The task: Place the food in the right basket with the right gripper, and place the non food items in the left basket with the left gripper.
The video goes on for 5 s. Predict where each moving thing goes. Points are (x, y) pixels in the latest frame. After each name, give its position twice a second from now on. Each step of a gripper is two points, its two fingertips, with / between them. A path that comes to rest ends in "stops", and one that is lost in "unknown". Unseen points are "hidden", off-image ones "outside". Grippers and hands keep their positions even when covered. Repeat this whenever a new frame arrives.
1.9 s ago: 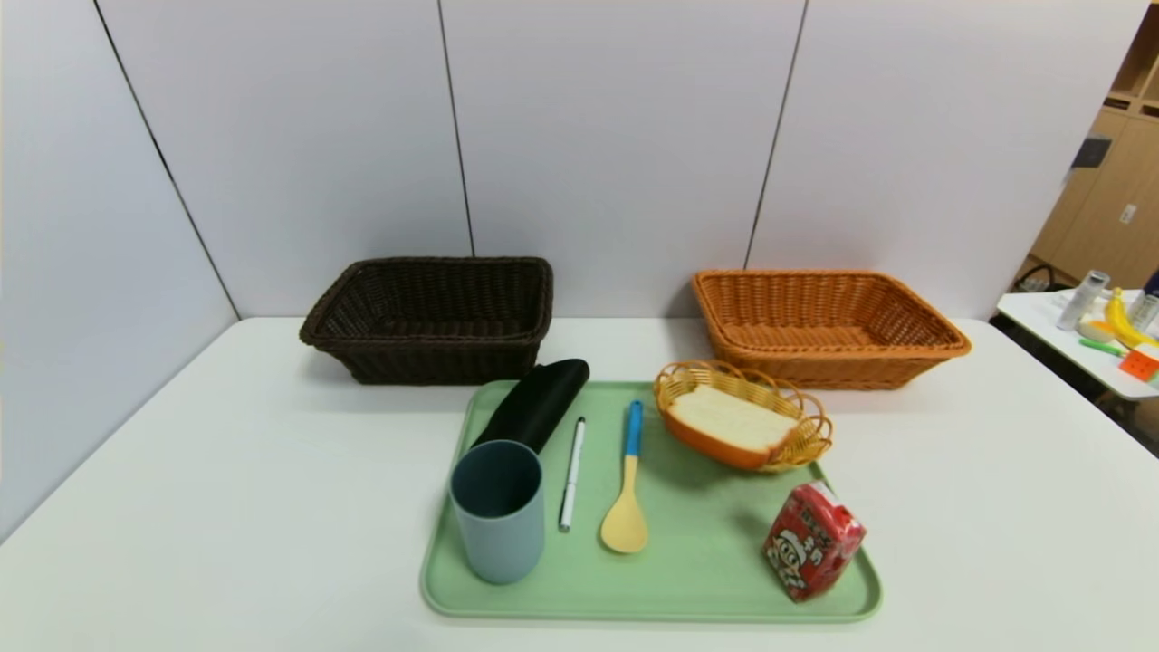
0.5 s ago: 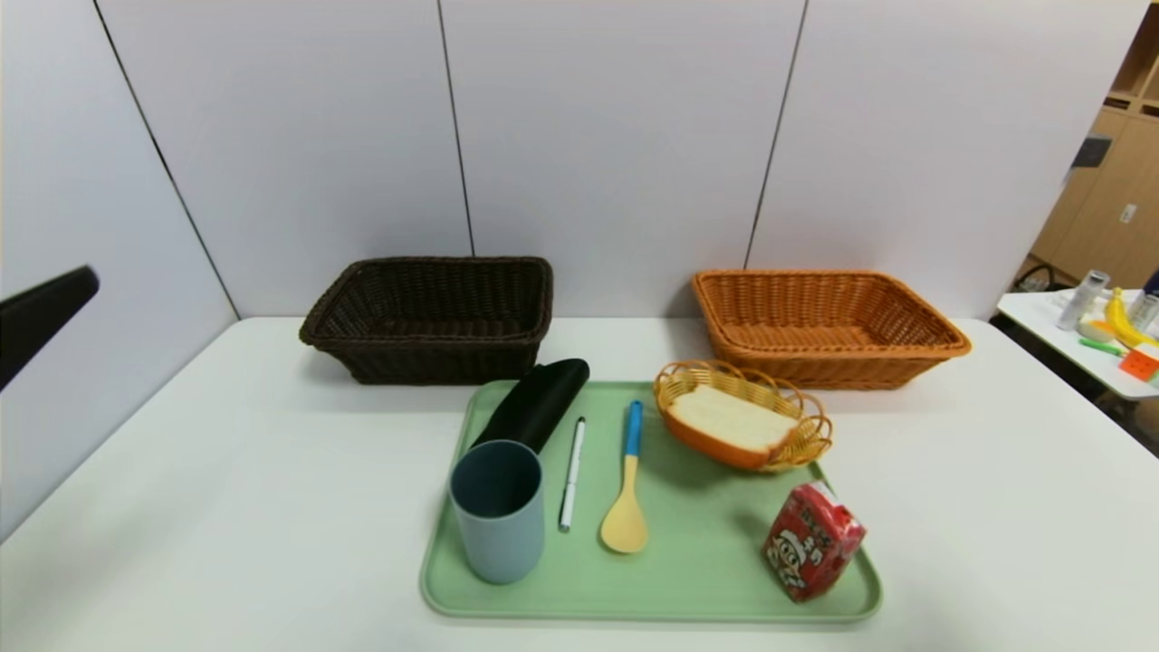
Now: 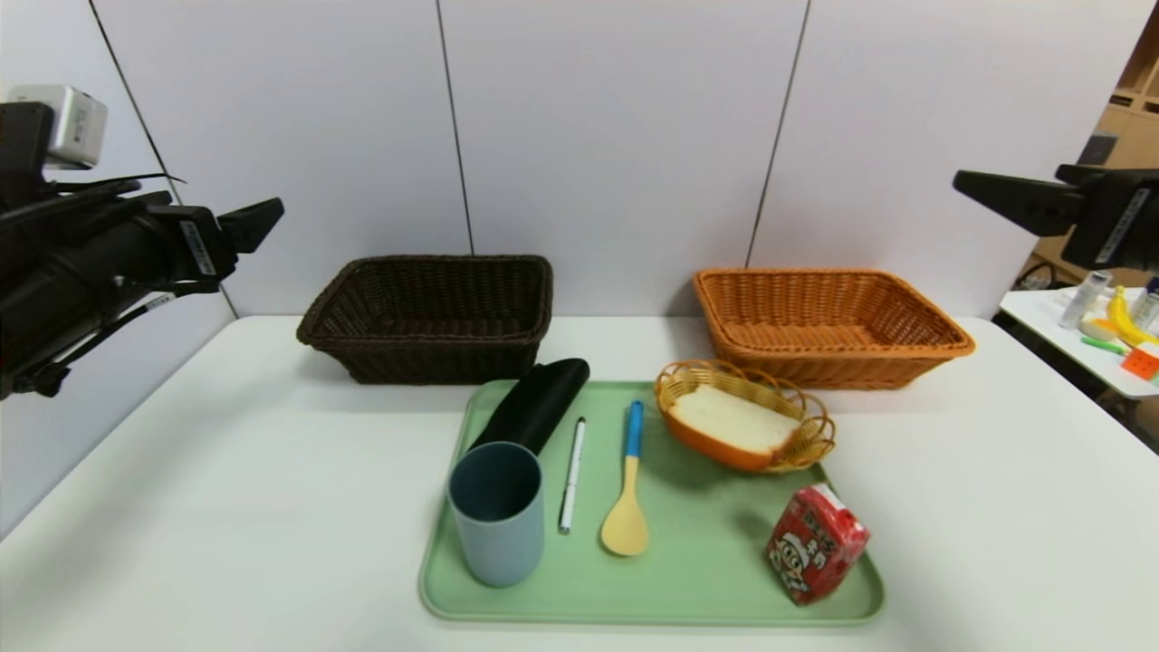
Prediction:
slice of bread: (732, 427) (732, 427) (732, 427) (732, 427) (732, 427) (732, 427) (732, 427) (730, 415) (730, 382) (731, 319) (775, 272)
robot's left gripper: (169, 208)/(269, 210) (213, 230)/(304, 236) (212, 235)/(306, 247) (205, 222)/(301, 240) (218, 244)/(310, 260) (219, 243)/(311, 258) (223, 253)/(314, 268) (223, 256)/(314, 272) (224, 261)/(315, 276) stops
robot's right gripper: (981, 184)/(1077, 178) (855, 266)/(933, 237) (828, 361)/(872, 258) (771, 466)/(801, 343) (754, 514)/(777, 394) (720, 491)/(748, 388) (730, 467)/(748, 403) (738, 435)/(739, 430) (737, 405)/(739, 401) (754, 330)/(758, 326) (786, 217)/(790, 215)

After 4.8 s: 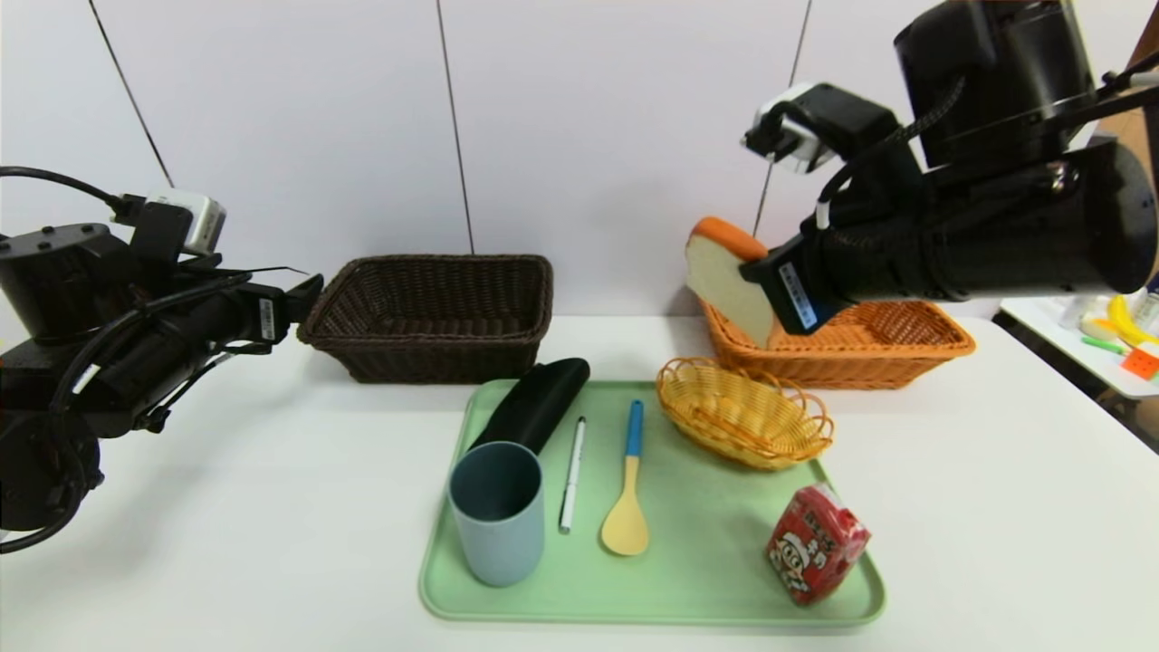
slice of bread: (732, 281) (841, 258) (899, 252) (879, 270) (870, 281) (867, 288) (872, 286) (834, 310) (796, 333) stops
robot's left gripper: (227, 268)/(317, 283) (226, 268)/(316, 283) (222, 273)/(313, 287) (224, 282)/(314, 296) (228, 287)/(317, 300) (229, 281)/(318, 294) (230, 275)/(319, 289) (230, 275)/(319, 289) (227, 275)/(317, 289) (230, 285)/(319, 298) (235, 298)/(323, 312)
robot's right gripper: (758, 265)/(762, 262) (867, 197)/(871, 195) (928, 245)/(932, 245) (895, 250)/(899, 249) (886, 268)/(890, 267) (884, 272)/(888, 271) (887, 269)/(891, 269) (877, 266)/(908, 263) (863, 262)/(925, 256) (862, 271)/(943, 253) (919, 409)/(1008, 374)

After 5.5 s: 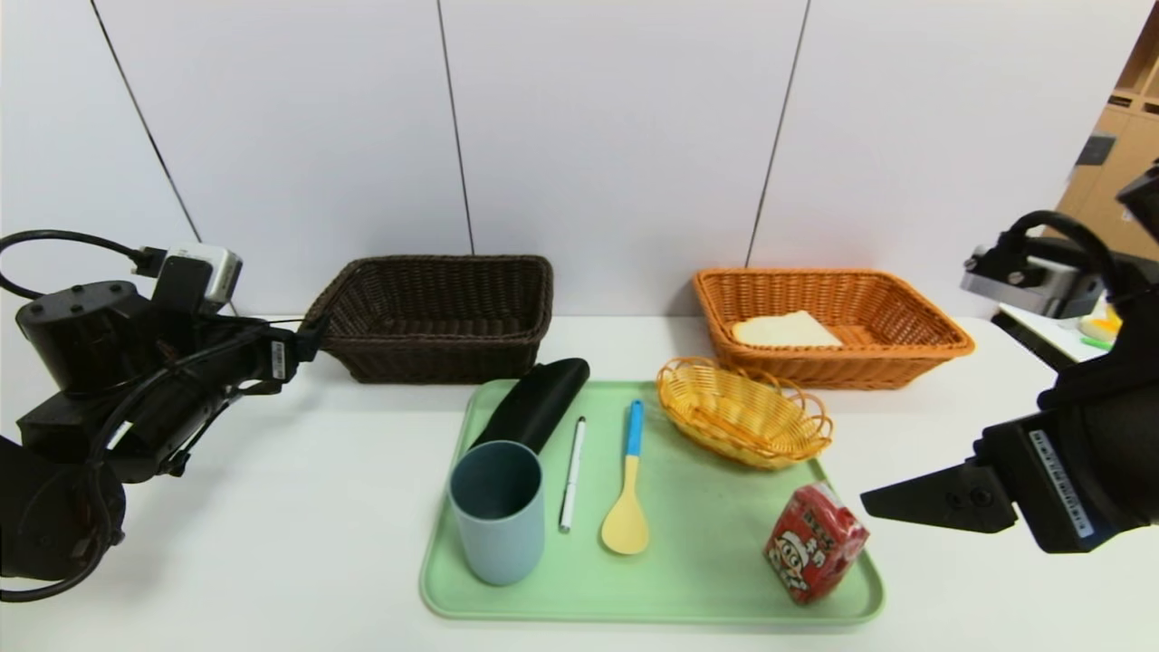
red milk carton: (815, 543) (815, 543) (815, 543) (815, 543) (814, 542) (805, 508) (815, 370) (862, 238) (872, 241) (861, 264) (857, 290)
robot's left gripper: (236, 306)/(323, 320) (241, 313)/(327, 328) (245, 314)/(330, 328) (251, 316)/(335, 330) (254, 319)/(337, 333) (256, 320)/(338, 334) (254, 313)/(337, 327) (243, 287)/(330, 300) (227, 271)/(318, 284) (216, 284)/(309, 299) (198, 280)/(296, 295)
robot's right gripper: (880, 504)/(975, 465) (830, 559)/(925, 514) (779, 553)/(870, 514) (767, 557)/(856, 518) (798, 550)/(826, 537) (800, 537)/(818, 529) (794, 346)/(813, 338) (865, 238)/(884, 236) (873, 250)/(892, 249) (856, 262)/(872, 262) (854, 291)/(869, 291)

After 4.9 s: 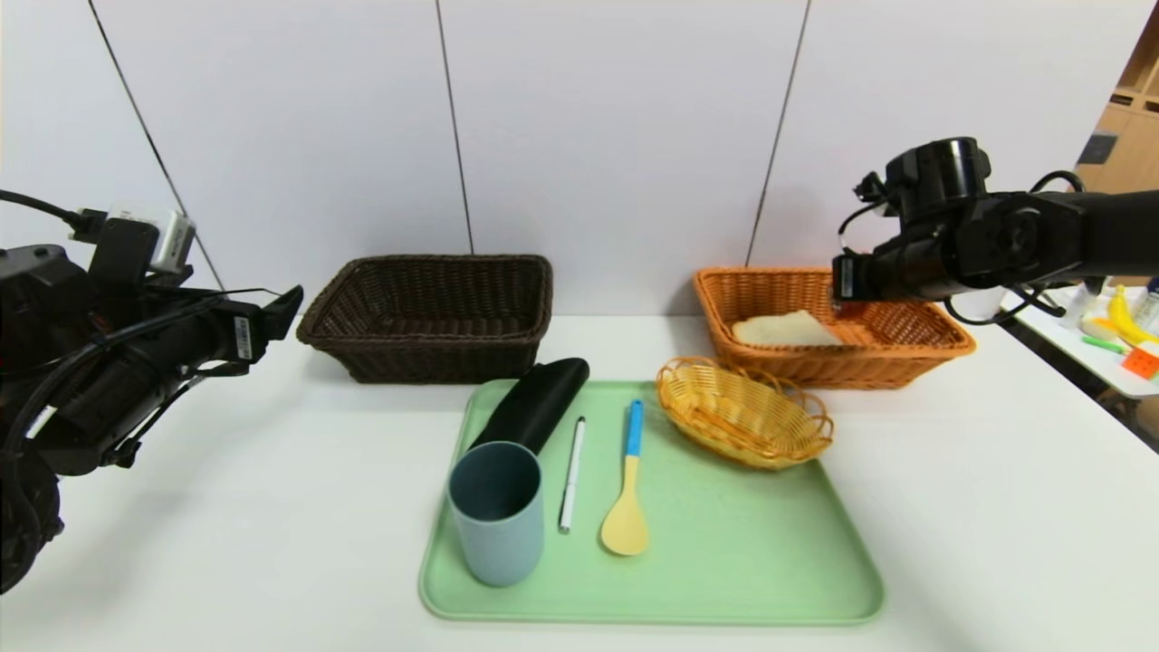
red milk carton: (855, 288) (866, 299) (844, 308) stops
robot's left gripper: (199, 280)/(296, 295) (198, 280)/(296, 295) (201, 282)/(298, 297) (200, 282)/(298, 297) (236, 311)/(328, 324) (324, 437)/(401, 495) (318, 500)/(384, 586) (357, 511)/(418, 616) (401, 481)/(465, 572) (450, 470)/(514, 550) (461, 469)/(526, 541)
robot's right gripper: (852, 288)/(867, 287) (866, 299)/(882, 299) (848, 301)/(899, 300) (855, 266)/(927, 266) (889, 302)/(981, 299) (960, 380)/(1067, 373) (977, 394)/(1088, 386) (980, 401)/(1091, 392) stops

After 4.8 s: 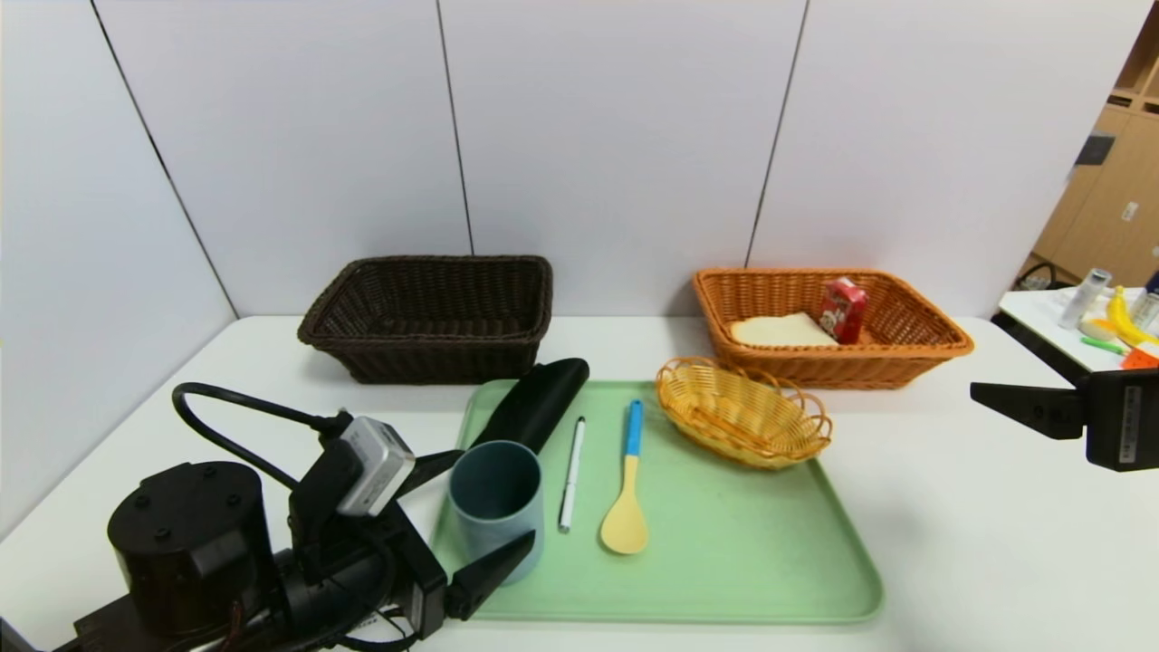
blue-grey cup: (498, 513) (493, 508) (484, 488) (443, 369) (399, 259) (356, 229) (377, 273) (378, 286) (377, 302) stops
robot's left gripper: (460, 466)/(525, 539) (459, 474)/(524, 544) (474, 488)/(516, 534) (472, 416)/(522, 460) (363, 245)/(419, 260) (334, 228)/(384, 234) (360, 267)/(403, 275) (361, 281)/(403, 290) (351, 276)/(408, 287) (325, 233)/(395, 247) (330, 274)/(414, 301)
robot's right gripper: (986, 393)/(1098, 384) (989, 396)/(1102, 387) (995, 398)/(1108, 389) (996, 409)/(1109, 399) (998, 411)/(1111, 401) (998, 416)/(1112, 406) (999, 440)/(1113, 432) (994, 450)/(1107, 442) stops

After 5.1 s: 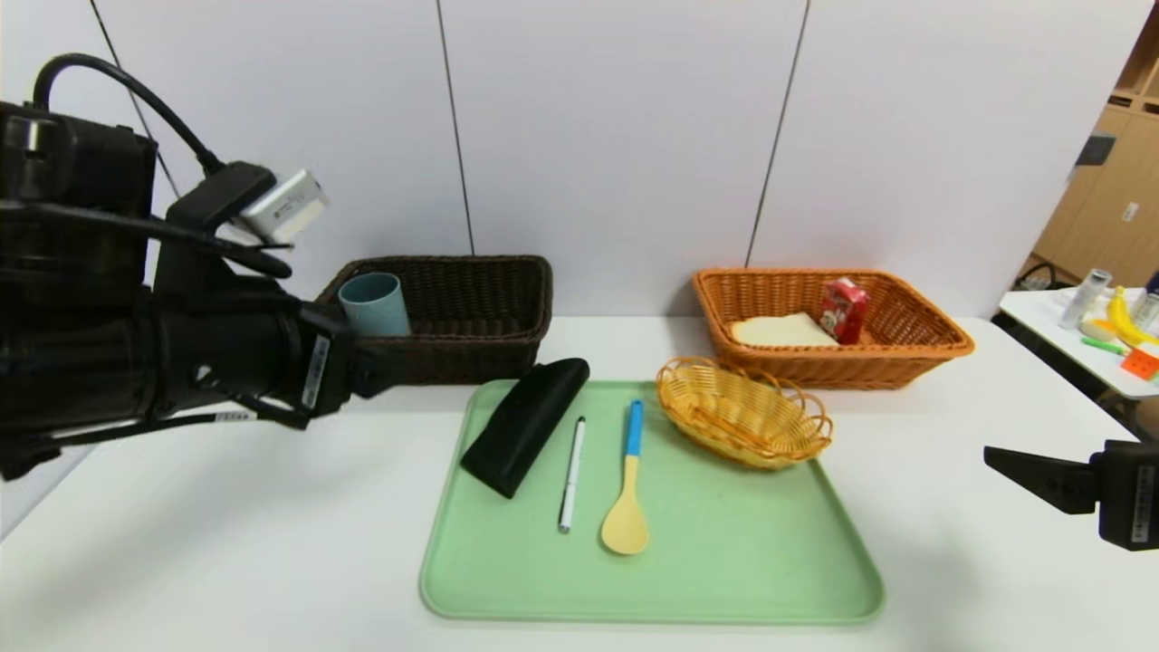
robot's left gripper: (333, 316)/(419, 354) (369, 382)/(457, 424) (415, 387)/(500, 419) (434, 416)/(518, 439) (470, 412)/(550, 433) (482, 425)/(559, 446) (479, 434)/(555, 456) (478, 431)/(554, 452) (479, 430)/(554, 451) (494, 423)/(530, 434) (508, 423)/(521, 428)
robot's right gripper: (997, 458)/(1111, 450) (1004, 460)/(1119, 452) (1021, 398)/(1137, 393) (1031, 374)/(1145, 366) (1033, 378)/(1148, 370) (1034, 386)/(1148, 378) (1032, 392)/(1146, 384) (1033, 394)/(1147, 385) (1030, 395)/(1143, 385) (1030, 396)/(1142, 387) (1025, 405)/(1137, 395)

